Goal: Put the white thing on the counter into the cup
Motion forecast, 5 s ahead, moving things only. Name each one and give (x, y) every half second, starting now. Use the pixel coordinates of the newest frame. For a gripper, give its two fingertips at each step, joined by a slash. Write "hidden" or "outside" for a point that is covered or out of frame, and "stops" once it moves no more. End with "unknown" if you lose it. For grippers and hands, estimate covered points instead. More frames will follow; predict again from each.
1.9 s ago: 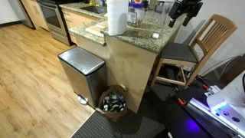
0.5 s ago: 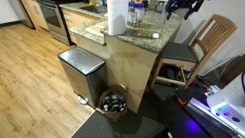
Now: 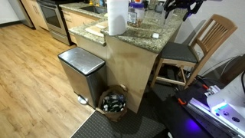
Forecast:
gripper: (182, 19)/(166, 18) (175, 18)/(161, 10) (175, 20)/(161, 11) outside outside outside (167, 21)/(166, 16) (164, 27)/(163, 22) (158, 34)/(158, 29) stops

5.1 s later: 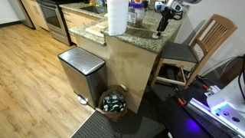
small white case: (155, 36) (155, 36) (155, 36) (155, 36) (155, 36) (155, 36) (155, 36) (158, 32) (162, 26) (174, 1) hidden
gripper: (158, 35)/(158, 31) (159, 36)/(158, 32) (159, 37)/(159, 33) (159, 37)/(159, 33) (157, 39)/(157, 34) (156, 38)/(156, 34) (155, 39)/(155, 34) (155, 37)/(155, 34) (161, 29)/(161, 27) (174, 2)/outside outside

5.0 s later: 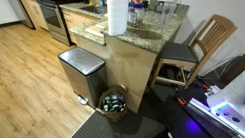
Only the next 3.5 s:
small white case: hidden hidden hidden hidden hidden hidden (168, 5) (165, 21)
gripper: outside outside outside outside outside (171, 1)/(176, 0) (169, 2)/(174, 1) (170, 1)/(177, 0)

